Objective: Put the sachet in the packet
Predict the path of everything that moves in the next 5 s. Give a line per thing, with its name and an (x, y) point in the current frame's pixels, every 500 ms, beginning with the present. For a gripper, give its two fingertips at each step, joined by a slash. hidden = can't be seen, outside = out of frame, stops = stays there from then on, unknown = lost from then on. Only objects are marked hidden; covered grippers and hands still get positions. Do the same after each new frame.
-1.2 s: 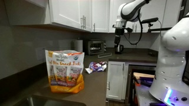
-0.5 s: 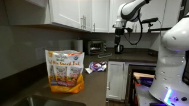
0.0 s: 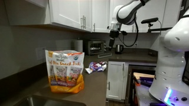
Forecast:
purple and white sachet: (102, 68) (102, 68) (102, 68) (102, 68) (102, 68) (102, 67) (105, 64) (108, 54) (107, 45) (98, 43) (85, 44)
gripper: (111, 49)/(110, 51) (103, 55)/(102, 58) (99, 58)/(98, 63) (101, 61)/(100, 67) (102, 65)/(101, 71) (101, 68)/(101, 71) (104, 65)/(104, 66) (107, 55)/(108, 56) (105, 46)/(106, 47) (96, 44)/(97, 45) (82, 46)/(83, 47)

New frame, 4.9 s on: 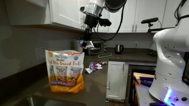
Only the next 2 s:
purple and white sachet: (86, 44) (79, 45) (75, 43) hidden hidden
gripper: (84, 45)/(84, 46) (77, 46)/(78, 47) (73, 44)/(73, 45) (73, 44)/(72, 46) (79, 44)/(79, 47)

